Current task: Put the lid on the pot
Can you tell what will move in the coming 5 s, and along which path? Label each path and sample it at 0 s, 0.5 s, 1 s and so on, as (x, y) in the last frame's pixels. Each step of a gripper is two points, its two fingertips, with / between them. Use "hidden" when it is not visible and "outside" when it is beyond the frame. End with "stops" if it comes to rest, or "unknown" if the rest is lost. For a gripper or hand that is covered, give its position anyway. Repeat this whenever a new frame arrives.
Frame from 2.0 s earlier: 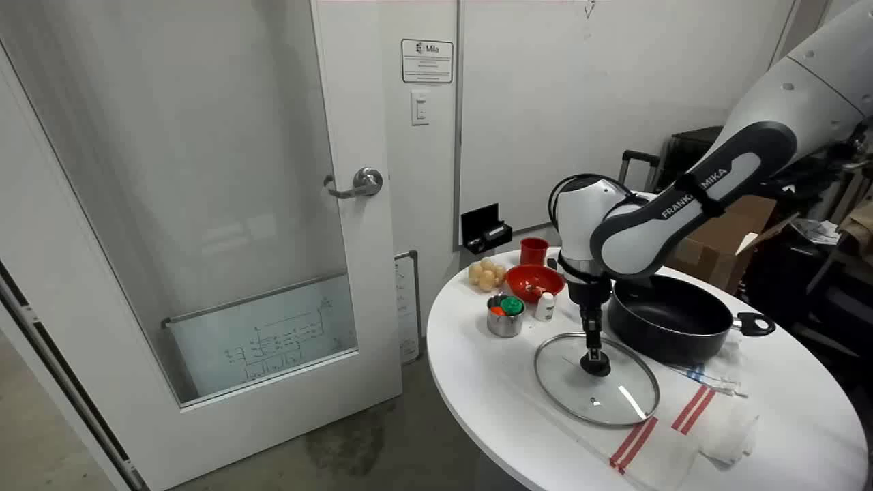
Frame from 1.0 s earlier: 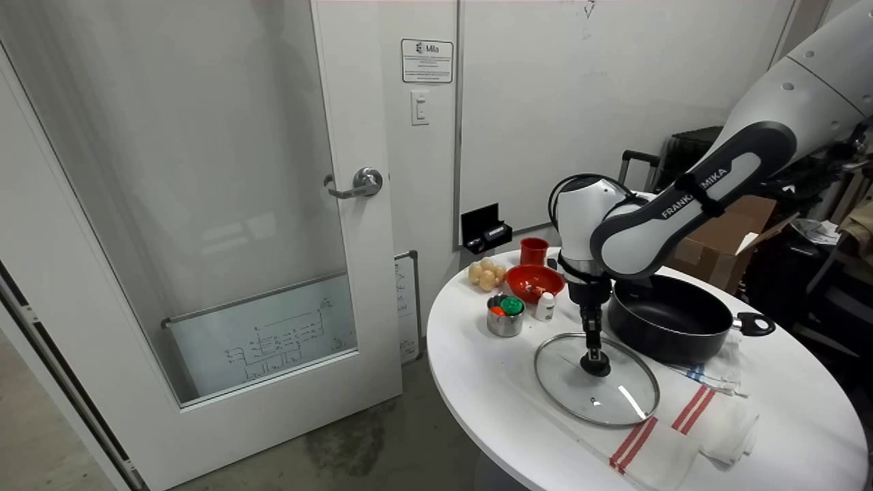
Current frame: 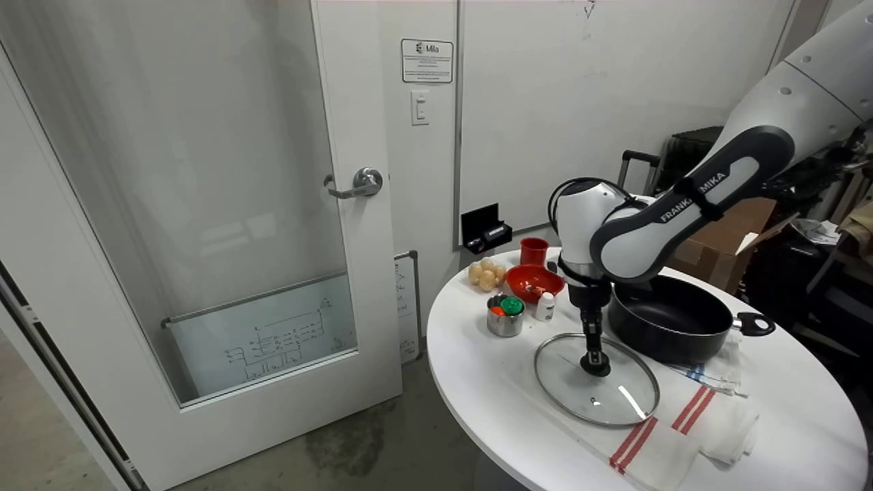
glass lid with black knob: (596, 379) (596, 379) (596, 380) (596, 381) (594, 380) (594, 377) (610, 355) (631, 334) (652, 314) (674, 294) (690, 288)
gripper: (593, 335)/(595, 362) (594, 345)/(597, 372) (595, 350)/(597, 377) (594, 356)/(595, 371) (591, 358)/(592, 373) (589, 354)/(590, 371) (610, 330)/(609, 345) (626, 310)/(625, 324) (643, 289)/(639, 301) (678, 273)/(671, 282) (695, 269)/(685, 275)

